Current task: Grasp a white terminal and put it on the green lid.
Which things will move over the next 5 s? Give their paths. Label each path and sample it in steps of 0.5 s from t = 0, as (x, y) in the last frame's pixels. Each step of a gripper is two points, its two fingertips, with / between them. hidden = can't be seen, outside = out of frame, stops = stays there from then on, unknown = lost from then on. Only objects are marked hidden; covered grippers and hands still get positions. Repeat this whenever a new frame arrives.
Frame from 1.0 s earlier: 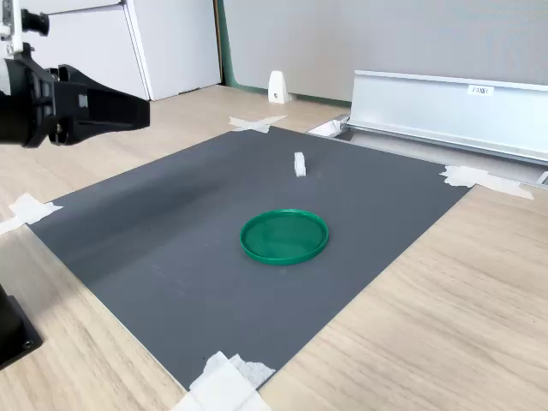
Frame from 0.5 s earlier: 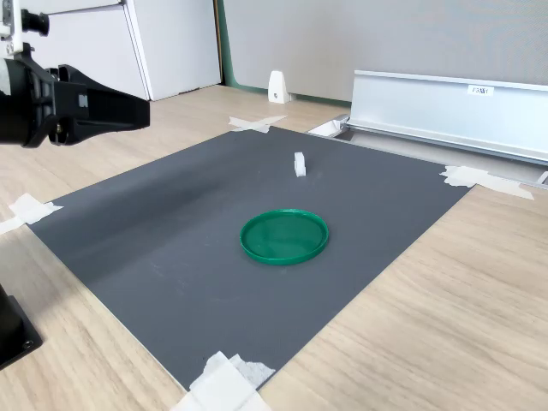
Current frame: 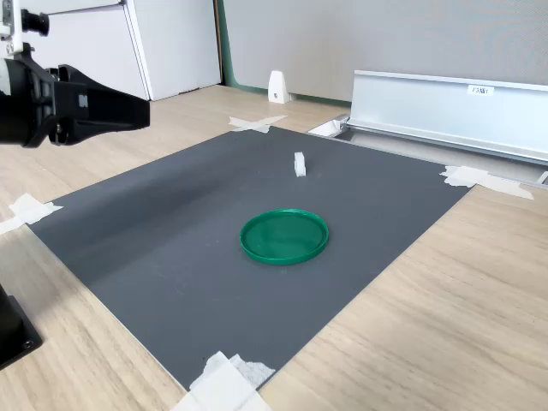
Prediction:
gripper: (141, 114)/(141, 114) (141, 114)/(141, 114) (139, 114)/(139, 114) (137, 59)/(137, 59) (155, 101)/(156, 101) (210, 107)/(220, 108) (255, 91)/(303, 94) (260, 140)/(305, 148) (275, 155)/(319, 161) (280, 165)/(316, 170) (296, 167)/(303, 168)

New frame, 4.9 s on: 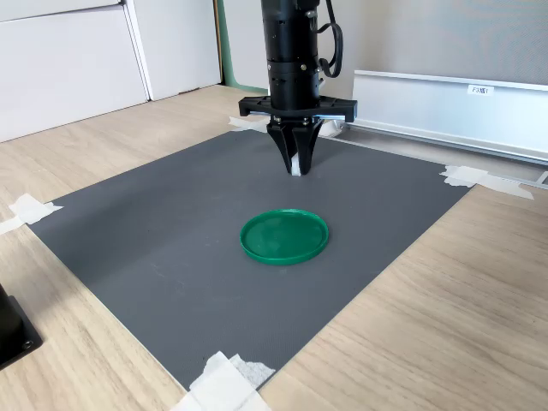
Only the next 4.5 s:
white terminal: (296, 164) (273, 144) (234, 175) (256, 208) (276, 228) stops
gripper: (296, 167)/(303, 168) (289, 132)/(296, 133) (235, 177)/(243, 179) (264, 207)/(273, 210) (276, 230)/(286, 233) (254, 221)/(311, 237) (259, 124)/(298, 121) (175, 11)/(175, 11) (101, 21)/(101, 21) (132, 86)/(132, 86)

